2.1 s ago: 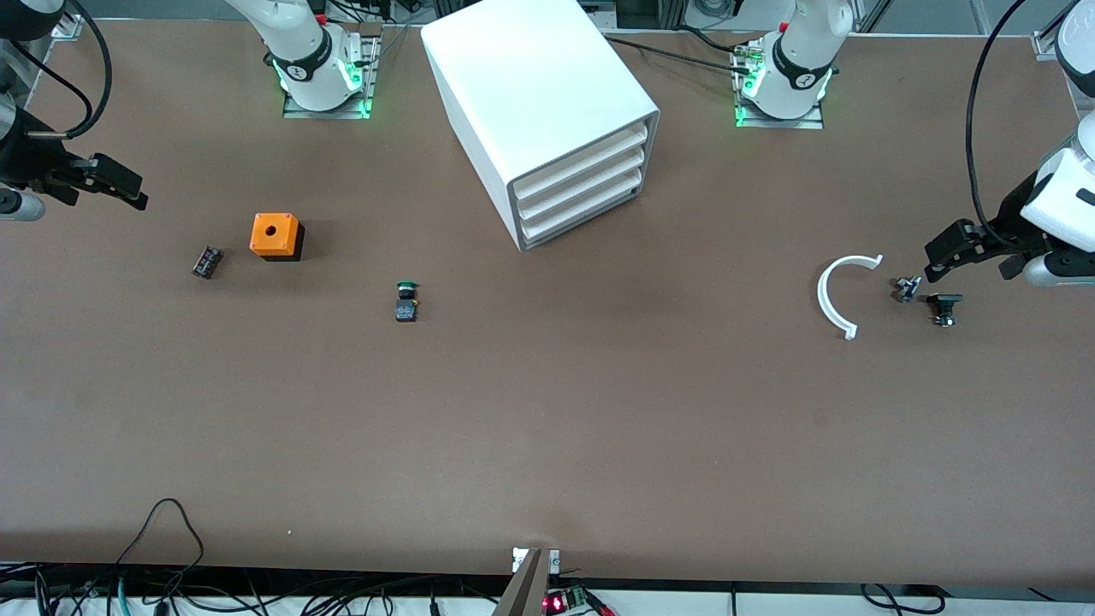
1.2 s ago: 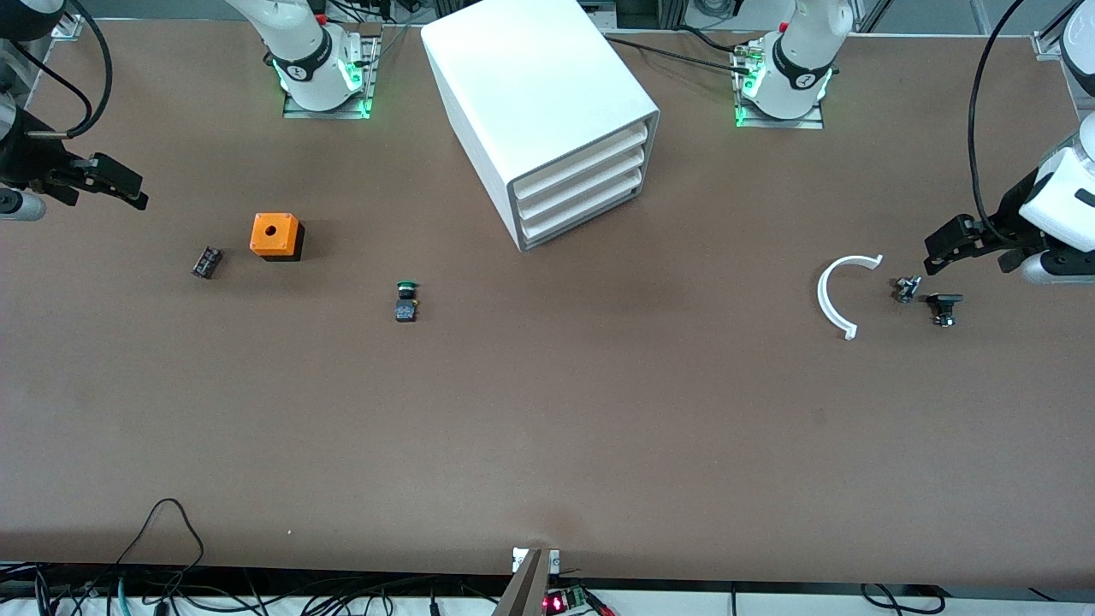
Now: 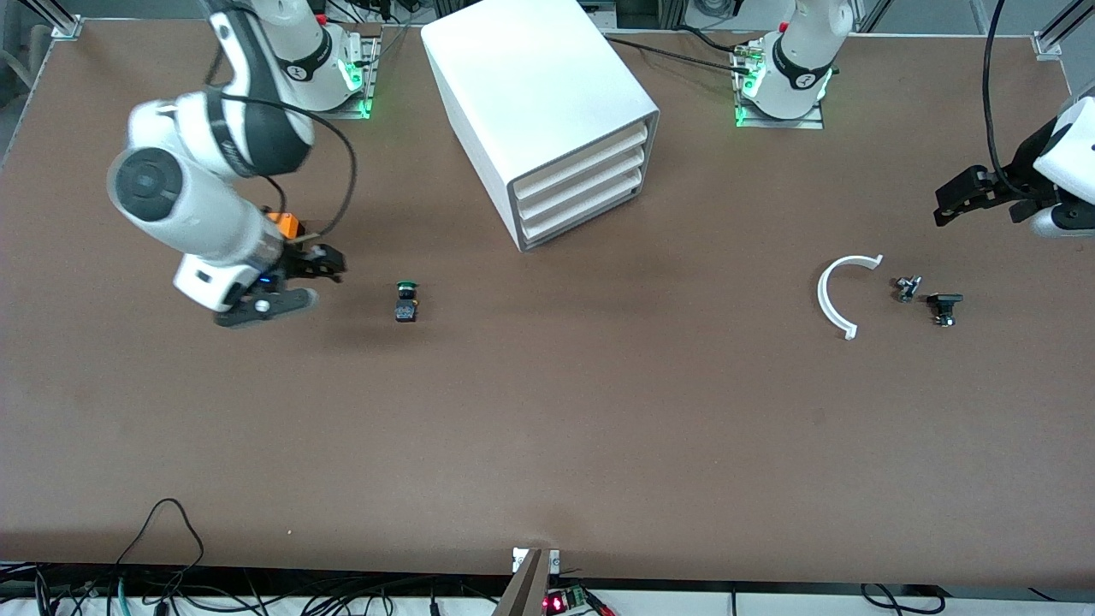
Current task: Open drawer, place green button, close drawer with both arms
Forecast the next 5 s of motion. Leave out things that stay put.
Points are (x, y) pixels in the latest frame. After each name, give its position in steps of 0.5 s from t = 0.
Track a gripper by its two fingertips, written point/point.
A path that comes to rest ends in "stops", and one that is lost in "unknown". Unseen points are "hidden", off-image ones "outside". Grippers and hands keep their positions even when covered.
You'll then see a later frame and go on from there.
green button: (405, 301) (405, 301) (405, 301) (405, 301) (405, 301) (405, 301) (405, 301) (406, 304) (420, 319) (476, 325) (539, 276)
white drawer: (554, 168) (554, 168) (554, 168) (554, 168) (554, 168) (573, 193) (592, 220) (607, 241) stops
robot's left gripper: (940, 220)/(1010, 217) (901, 228)/(966, 228) (730, 260)/(770, 264) (618, 237)/(641, 247) (582, 200)/(602, 210) (582, 196)/(589, 200) (633, 264)/(637, 266) (673, 294)/(692, 302) (805, 279)/(852, 300) (913, 220)/(981, 235) (957, 215)/(1033, 226)
robot's right gripper: (278, 291)/(331, 278) (345, 312)/(393, 300) (364, 310)/(411, 306) (371, 312)/(416, 309) (379, 312)/(423, 307) (379, 310)/(421, 307) (390, 310)/(413, 308) (396, 322)/(415, 319) (391, 355)/(413, 346) (475, 334)/(490, 316) (552, 284)/(556, 263)

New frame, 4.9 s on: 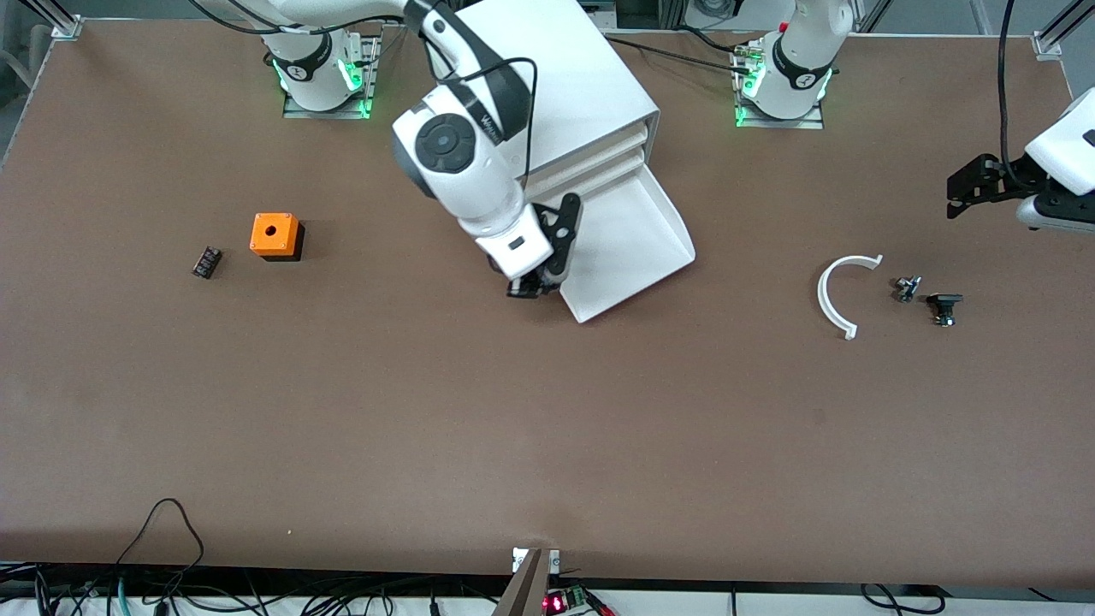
green button: (529, 286) (574, 248) (587, 244) (591, 245) (595, 246) (595, 243) (595, 243) (591, 236) (573, 207) hidden hidden
white drawer: (607, 241) (607, 241) (607, 241) (607, 241) (607, 241) (607, 241) (607, 241) (602, 233) (578, 196) (554, 168) (554, 168)
robot's left gripper: (952, 213)/(1028, 223) (958, 218)/(1033, 227) (955, 221)/(1030, 229) (949, 229)/(1023, 234) (921, 244)/(993, 250) (802, 300)/(860, 296) (689, 317)/(736, 305) (639, 307)/(682, 296) (606, 257)/(649, 252) (588, 220)/(631, 220) (586, 211)/(629, 212)
robot's right gripper: (541, 293)/(546, 272) (592, 249)/(590, 229) (598, 252)/(593, 233) (603, 249)/(597, 230) (608, 266)/(602, 223) (509, 322)/(539, 276) (385, 343)/(442, 319) (256, 300)/(318, 303) (91, 270)/(149, 290) (47, 261)/(111, 277) (53, 252)/(117, 263)

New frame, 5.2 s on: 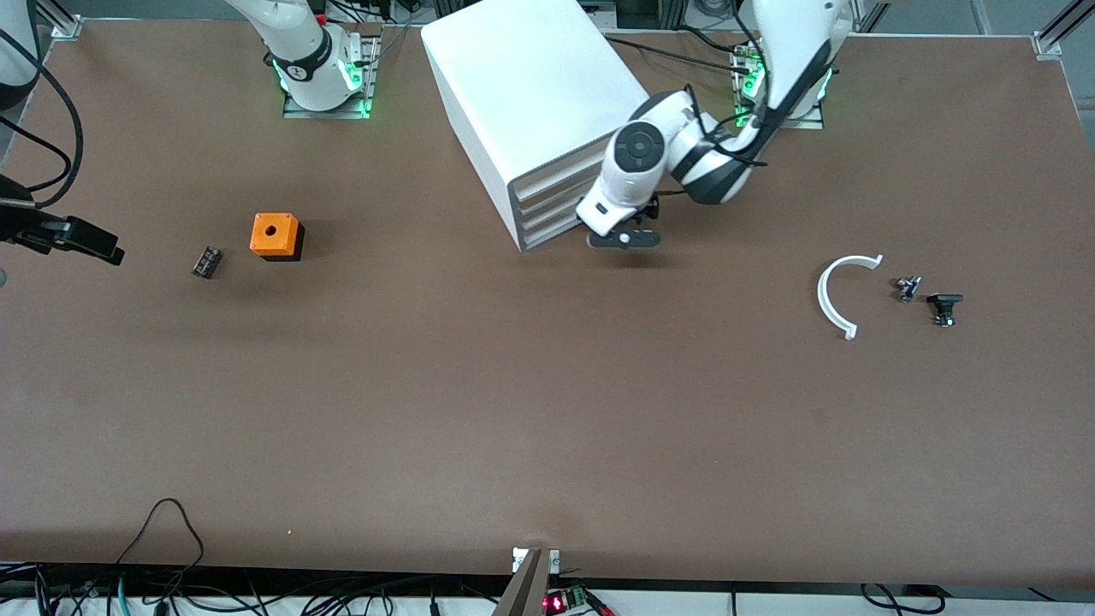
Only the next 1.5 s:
robot's left gripper: (592, 222)/(636, 221) (707, 303)/(752, 287) (872, 268)/(933, 260) (914, 234)/(981, 229)
robot's right gripper: (52, 247)/(117, 258) (56, 229)/(122, 236) (60, 224)/(125, 232) (62, 219)/(127, 226)

